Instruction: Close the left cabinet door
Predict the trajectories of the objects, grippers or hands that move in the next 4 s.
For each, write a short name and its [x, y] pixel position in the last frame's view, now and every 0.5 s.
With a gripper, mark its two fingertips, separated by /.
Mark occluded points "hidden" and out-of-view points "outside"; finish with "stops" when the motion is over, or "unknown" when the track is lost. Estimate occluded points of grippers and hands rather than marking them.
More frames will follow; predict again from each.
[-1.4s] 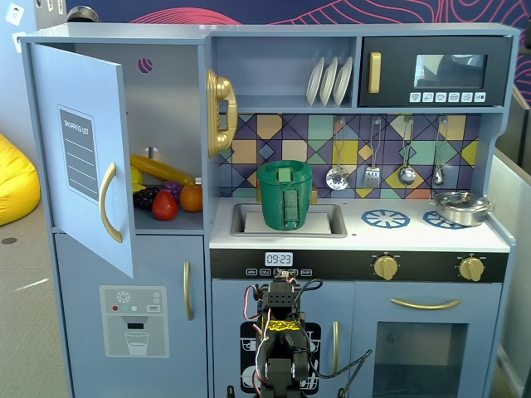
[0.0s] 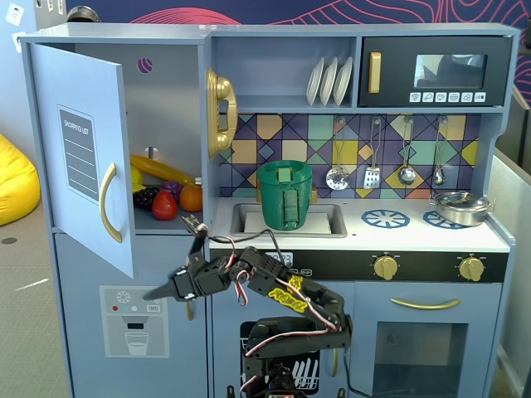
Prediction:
blue door with shopping list: [84, 152] [84, 152] [85, 152] [97, 148] [121, 138] stops
gripper: [158, 301]/[157, 301] [110, 276]/[110, 276] [77, 247]/[77, 247] [104, 229]/[104, 229] [183, 196]/[183, 196] [197, 214]/[197, 214] [268, 285]/[268, 285] [301, 359]/[301, 359] [295, 365]/[295, 365]

